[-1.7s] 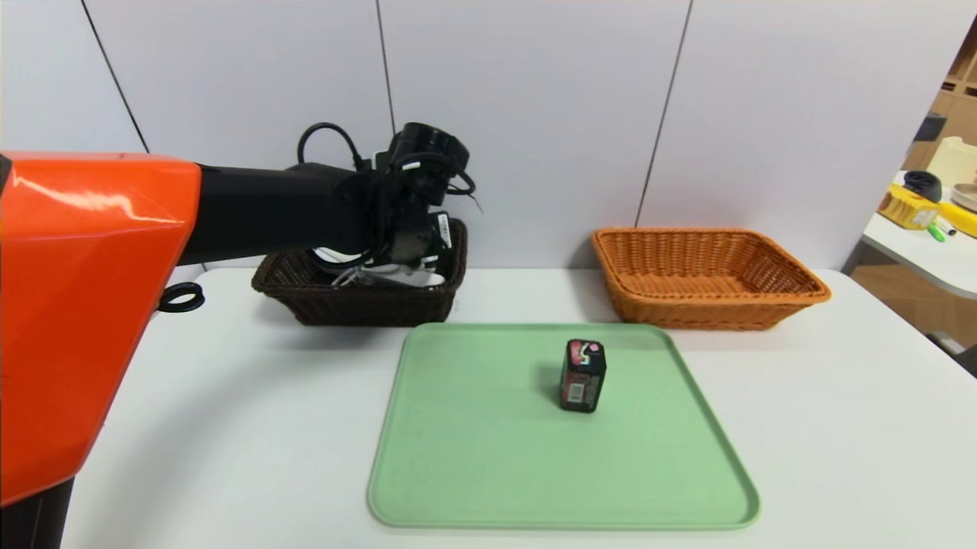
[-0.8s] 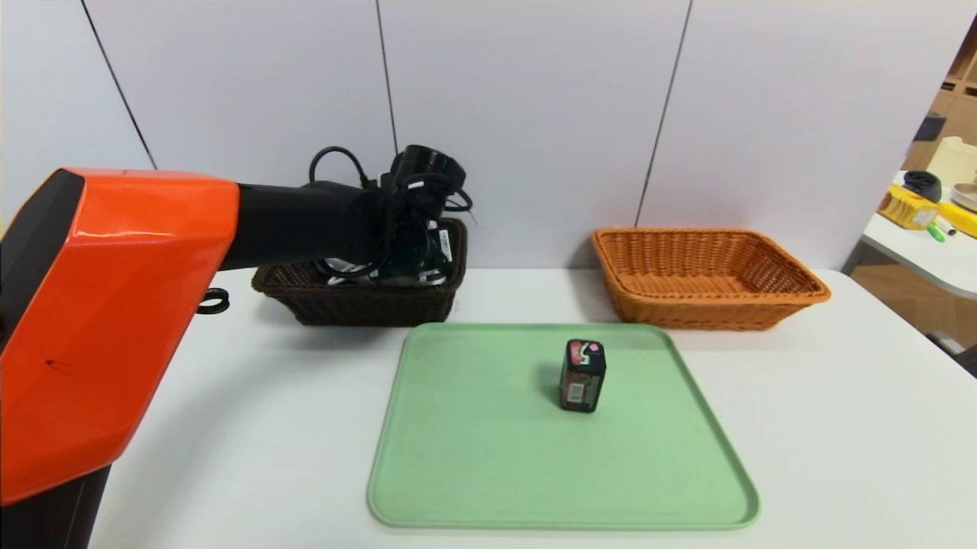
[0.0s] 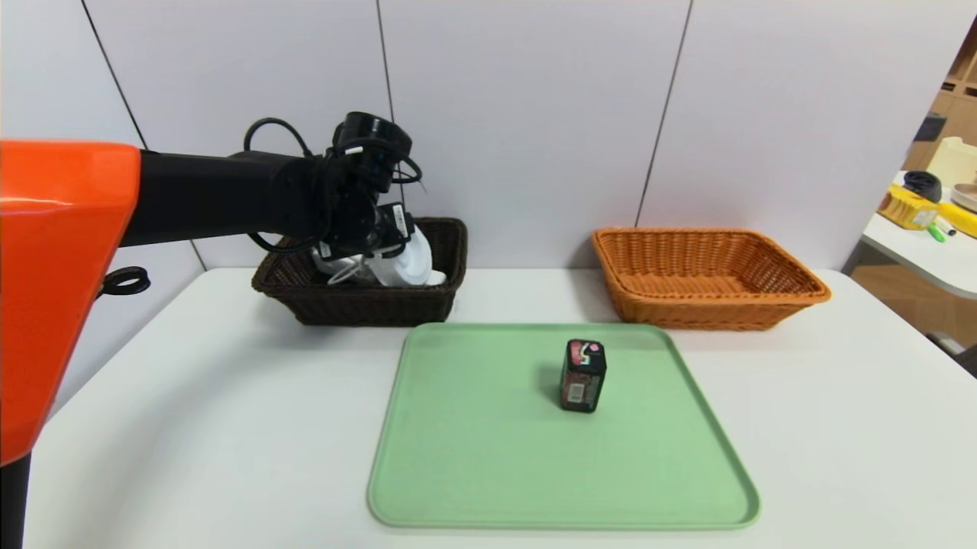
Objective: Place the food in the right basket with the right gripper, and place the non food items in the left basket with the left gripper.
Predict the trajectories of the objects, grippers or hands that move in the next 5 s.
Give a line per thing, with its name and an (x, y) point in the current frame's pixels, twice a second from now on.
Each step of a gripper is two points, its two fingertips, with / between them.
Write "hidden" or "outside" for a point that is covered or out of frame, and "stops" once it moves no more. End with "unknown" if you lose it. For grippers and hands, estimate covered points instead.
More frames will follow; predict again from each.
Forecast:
white cup: (398, 256) (396, 251) (379, 266) stops
robot's left gripper: (340, 243)/(400, 230) (323, 230)/(388, 214) (313, 219)/(382, 201) (312, 204)/(385, 185) (279, 205)/(364, 198) (193, 196)/(297, 211) (104, 187)/(219, 212) outside/(103, 295) outside/(25, 468) outside outside

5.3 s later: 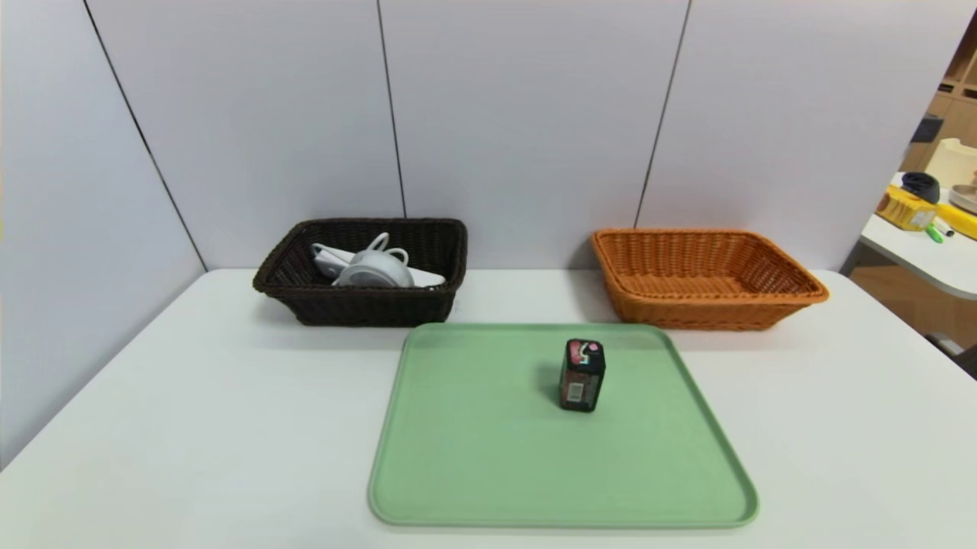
robot's right gripper: outside outside outside outside (947, 375)/outside (762, 284)/(823, 257) (607, 261)/(674, 255) (540, 313)/(618, 305) (525, 343)/(601, 340) (536, 355)/(612, 351) (542, 358)/(620, 358)

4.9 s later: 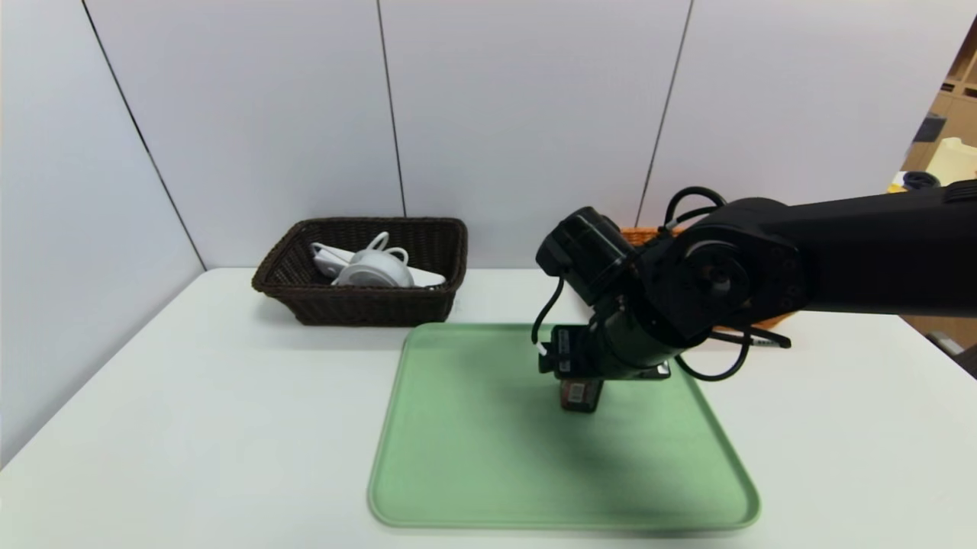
black gum box: (582, 375) (582, 375) (592, 341) (608, 303) (681, 244) (715, 247) (719, 259) (714, 266) (709, 272) stops
robot's right gripper: (542, 358)/(619, 358) (554, 360)/(608, 360) (567, 361)/(599, 361) (585, 282)/(618, 285) (661, 206)/(693, 214) (707, 227)/(737, 235) (709, 255)/(736, 262) (707, 254)/(734, 261) (703, 252)/(737, 259) (697, 244)/(751, 256) (737, 208)/(814, 227)

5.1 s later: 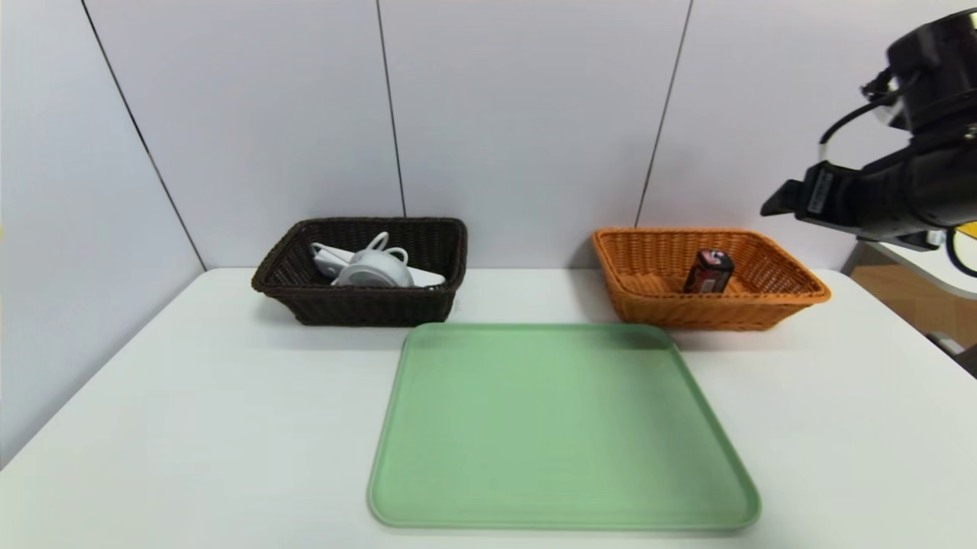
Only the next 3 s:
robot's right gripper: (765, 203)/(851, 224) (960, 295)/outside outside outside outside stops

